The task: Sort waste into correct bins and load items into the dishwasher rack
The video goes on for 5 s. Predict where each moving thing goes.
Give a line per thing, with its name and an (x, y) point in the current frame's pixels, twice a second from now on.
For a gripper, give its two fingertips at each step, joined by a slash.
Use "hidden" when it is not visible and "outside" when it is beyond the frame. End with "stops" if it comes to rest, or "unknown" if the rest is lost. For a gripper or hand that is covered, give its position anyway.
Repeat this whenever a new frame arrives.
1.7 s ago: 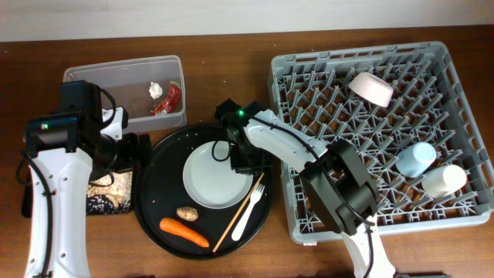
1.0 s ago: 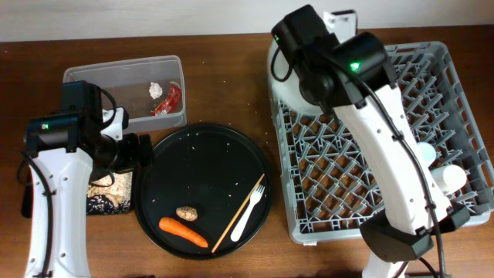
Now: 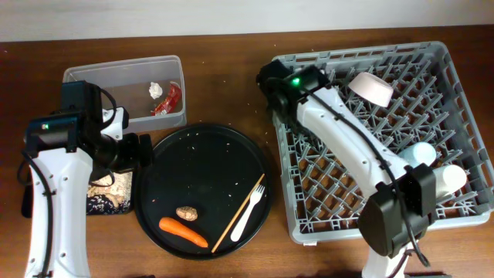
white plastic fork: (248, 212) (248, 212) (248, 212) (248, 212) (248, 208) (249, 204) (281, 181) (298, 183) (297, 188) stops
wooden chopstick: (239, 213) (239, 213) (239, 213) (239, 213) (237, 212) (236, 211) (236, 211) (236, 211) (236, 211) (236, 211) (244, 202)
robot's left gripper: (116, 168)/(154, 159) (116, 168)/(155, 158) (119, 168)/(159, 158) (123, 175)/(162, 164) stops
robot's right gripper: (322, 120)/(336, 118) (319, 100)/(368, 103) (236, 178)/(270, 175) (245, 203)/(266, 202) (251, 201)/(260, 201) (252, 194)/(254, 194) (298, 159)/(300, 159) (291, 164)/(308, 158) (232, 199)/(253, 200) (234, 207)/(252, 211) (236, 207)/(239, 208)

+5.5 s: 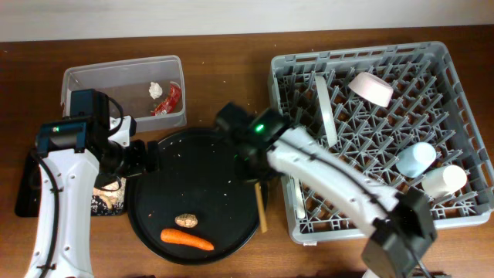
wooden chopstick: (257, 186) (271, 182) (286, 178) (297, 175) stops
orange carrot: (187, 239) (187, 239) (187, 239) (187, 239) (185, 239) (171, 219) (119, 198) (70, 195) (75, 202) stops
robot's left gripper: (123, 176)/(162, 165) (123, 176)/(162, 165) (128, 181)/(166, 170) (173, 243)/(205, 219) (182, 249)/(203, 230) (178, 243)/(184, 238) (118, 201)/(122, 195) (76, 198)/(78, 191) (80, 210)/(85, 193) (85, 194)/(100, 165) (163, 209)/(195, 192)
robot's right gripper: (255, 177)/(256, 177) (297, 160)/(301, 159) (294, 148)/(322, 143) (350, 147)/(384, 153) (348, 153)/(382, 158) (348, 153)/(382, 158) (349, 155)/(383, 160) stops

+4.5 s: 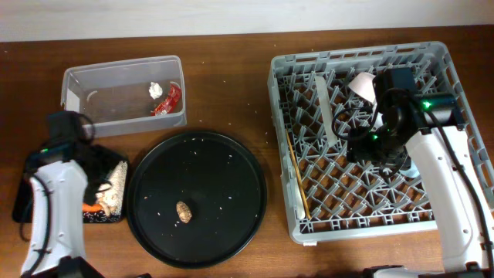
brown food lump: (184, 212) (184, 212) (184, 212) (182, 208) (181, 203) hidden hidden hidden (76, 189) hidden (76, 189)
robot's left gripper: (91, 193)/(108, 164) (164, 210)/(196, 193) (169, 216)/(199, 200) (178, 211)/(185, 208) (147, 180)/(153, 175) (64, 192)/(67, 185) (65, 193)/(69, 184) (87, 181)/(100, 161) (161, 173)/(200, 173) (112, 172)/(159, 170) (108, 185)/(157, 183)
robot's right gripper: (351, 157)/(382, 161) (351, 157)/(382, 161) (351, 157)/(382, 162) (351, 157)/(382, 162) (351, 158)/(382, 162) (351, 158)/(382, 162) (351, 158)/(382, 162) (351, 158)/(382, 162) (328, 147)/(367, 150) (356, 147)/(403, 141) (360, 193)/(407, 187)

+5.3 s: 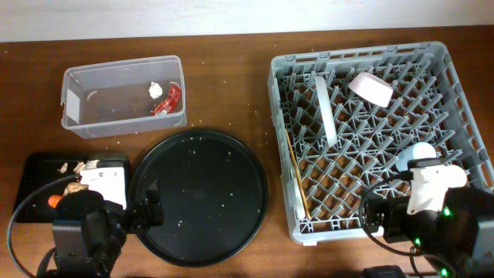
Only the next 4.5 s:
robot's left gripper: (108, 185)/(157, 183) (108, 185)/(156, 183) (108, 185)/(157, 183) (108, 185)/(156, 183) (108, 185)/(157, 183) (109, 194)/(157, 192) (116, 176)/(161, 174) (128, 177)/(169, 177) stops
robot's right gripper: (362, 193)/(410, 186) (349, 166)/(394, 158) (340, 171)/(380, 165) stops

